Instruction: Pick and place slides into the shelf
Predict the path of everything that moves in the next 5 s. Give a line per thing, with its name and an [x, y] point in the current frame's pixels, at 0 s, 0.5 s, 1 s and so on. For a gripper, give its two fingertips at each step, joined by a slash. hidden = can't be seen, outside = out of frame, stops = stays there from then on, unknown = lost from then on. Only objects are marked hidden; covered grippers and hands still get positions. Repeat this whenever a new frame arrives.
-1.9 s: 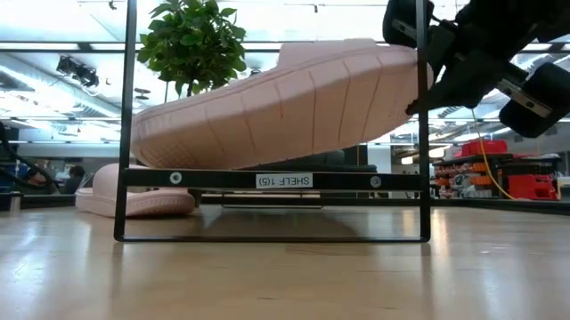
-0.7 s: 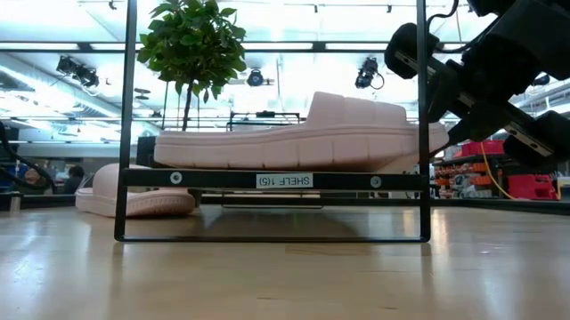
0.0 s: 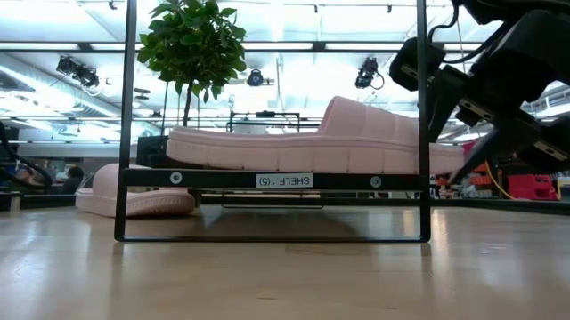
pink slide sandal: [133, 194] [133, 194] [133, 194] [133, 194] [133, 194] [133, 194] [133, 194] [133, 194] [132, 194] [126, 194] [118, 195]
robot's left gripper: outside outside outside outside outside [187, 111]/[188, 110] [143, 141]/[144, 140] [120, 150]/[124, 147] [122, 159]/[134, 150] [117, 186]/[129, 181] [107, 183]/[115, 172]
robot's right gripper: [452, 181]/[422, 162] [459, 150]/[424, 125] [477, 142]/[442, 122] [471, 112]/[442, 96] [462, 112]/[436, 96] [428, 105]/[408, 90] [406, 86]/[390, 74] [411, 81]/[394, 71] [416, 77]/[399, 69] [420, 78]/[403, 71] [420, 80]/[403, 73]

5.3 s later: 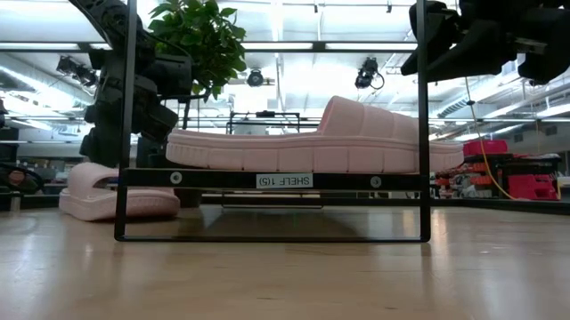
pink slide sandal: [117, 195] [122, 194] [124, 192] [111, 177] [126, 136] [169, 105] [218, 90] [268, 76] [294, 94] [311, 114] [317, 121]
robot's left gripper: [105, 179]/[111, 167] [102, 174]/[107, 160] [120, 171]/[120, 170] [96, 157]/[96, 157] [130, 108]/[130, 108] [187, 33]/[187, 33] [235, 19]/[236, 18] [275, 20]/[275, 19] [298, 51]/[298, 50] [313, 78]/[313, 77] [316, 80]/[316, 80]
robot's right gripper: [420, 79]/[404, 73] [420, 79]/[404, 73] [419, 79]/[404, 73] [419, 81]/[406, 76] [419, 82]/[408, 78] [420, 83]/[409, 79] [421, 85]/[411, 81] [424, 85]/[414, 82] [427, 87]/[416, 84] stops

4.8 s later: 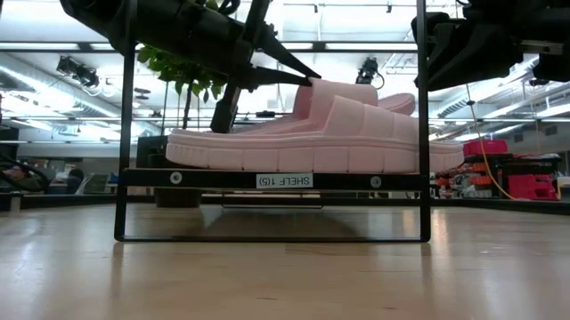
pink slide sandal: [317, 117] [316, 127] [315, 134] [315, 137] [314, 138] [314, 138] [314, 138] [314, 137] [322, 131] [333, 125] [338, 126]
robot's left gripper: [316, 78]/[316, 77] [313, 93]/[313, 92] [315, 116]/[316, 116] [314, 122]/[315, 120] [310, 130]/[310, 129] [308, 134]/[308, 133] [309, 142]/[310, 140] [308, 127]/[309, 127] [337, 86]/[337, 85] [332, 103]/[332, 102] [341, 92]/[342, 91]

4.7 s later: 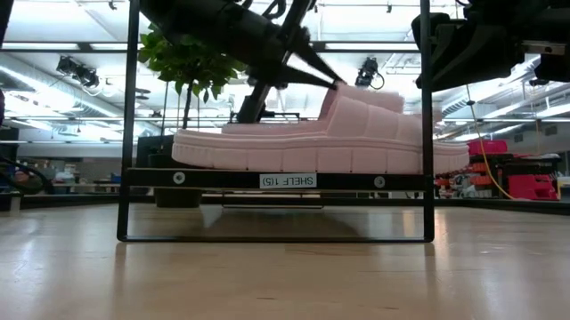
pink slide sandal: [326, 145] [326, 145] [326, 145] [325, 145] [323, 144] [322, 144] [322, 144] [319, 144] [317, 144] stops
pink slide sandal: [337, 122] [339, 129] [342, 136] [340, 140] [337, 143] [336, 144] [336, 144] [325, 138] [311, 130] [292, 127] [251, 138]
robot's left gripper: [340, 88]/[341, 87] [344, 98]/[344, 97] [348, 107]/[349, 105] [340, 122]/[342, 120] [337, 136]/[338, 134] [336, 155]/[337, 153] [333, 155]/[335, 153] [334, 121]/[335, 120] [324, 93]/[324, 92] [293, 98]/[294, 97] [268, 108]/[268, 108]
robot's right gripper: [429, 89]/[419, 86] [429, 88]/[418, 85] [428, 93]/[418, 90] [429, 99]/[419, 96] [429, 99]/[419, 96] [430, 100]/[419, 97] [430, 100]/[419, 97] [432, 103]/[421, 100] stops

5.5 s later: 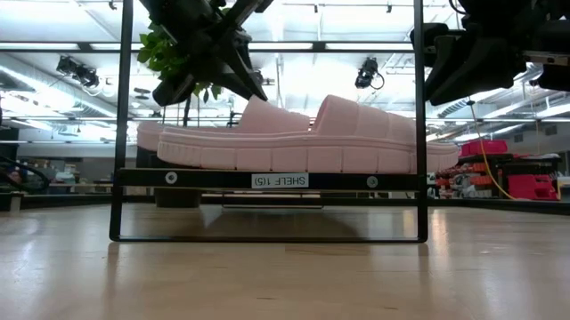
pink slide sandal: [314, 144] [320, 144] [324, 144] [326, 145] [328, 145] [337, 144] [347, 144] [353, 143] stops
pink slide sandal: [247, 132] [250, 140] [252, 145] [254, 149] [255, 152] [261, 153] [268, 152] [273, 152] stops
black metal shelf: [270, 151] [276, 151] [280, 151] [283, 151] [285, 151] [295, 152] [307, 152] [314, 153] stops
robot's left gripper: [262, 101]/[263, 100] [263, 117]/[265, 115] [268, 118]/[272, 115] [276, 118]/[282, 112] [269, 145]/[285, 133] [276, 171]/[295, 157] [286, 136]/[303, 117] [274, 138]/[291, 121] [252, 145]/[270, 129] [235, 77]/[246, 65] [254, 24]/[259, 13]

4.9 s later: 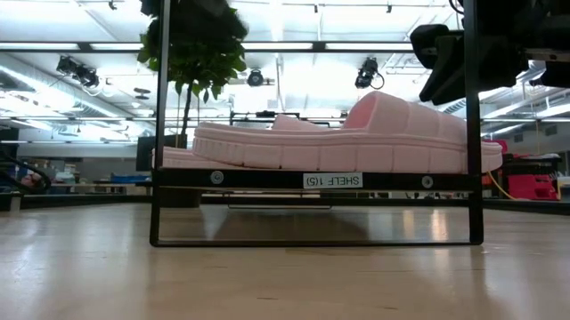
robot's left gripper: [236, 48]/[244, 37] [262, 12]/[263, 10] [184, 14]/[183, 10] [145, 0]/outside [150, 23]/[150, 22] [149, 18]/[148, 18] [150, 46]/[150, 45] [151, 53]/[150, 51] [152, 56]/[151, 55] [152, 59]/[151, 57] [152, 66]/[152, 65]
robot's right gripper: [433, 102]/[422, 99] [430, 98]/[420, 96] [428, 97]/[418, 96] [422, 99]/[413, 98] [413, 104]/[406, 103] [413, 104]/[406, 103] [414, 105]/[407, 104] [408, 95]/[407, 95] [429, 88]/[429, 88] [447, 61]/[447, 61] [462, 62]/[462, 62]

